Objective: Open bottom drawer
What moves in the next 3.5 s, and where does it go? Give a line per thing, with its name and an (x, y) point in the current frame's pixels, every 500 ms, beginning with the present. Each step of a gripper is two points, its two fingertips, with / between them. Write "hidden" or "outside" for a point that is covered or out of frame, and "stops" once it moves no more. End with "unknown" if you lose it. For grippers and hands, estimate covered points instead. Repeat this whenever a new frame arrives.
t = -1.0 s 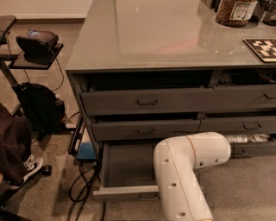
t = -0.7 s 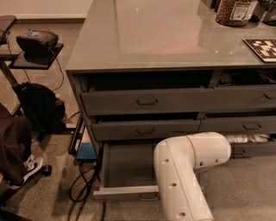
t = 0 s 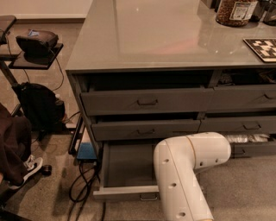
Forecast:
gray drawer with metal handle: (146, 167) (146, 168) (146, 169) (146, 175) (147, 181) (147, 186) stops
robot gripper with yellow fingers: (169, 155)/(166, 183) (167, 156)/(165, 184) (163, 156)/(161, 185) (168, 164)/(165, 195) (172, 172)/(169, 205) (178, 178)/(172, 215) (179, 176)/(173, 212) (189, 174)/(178, 210)

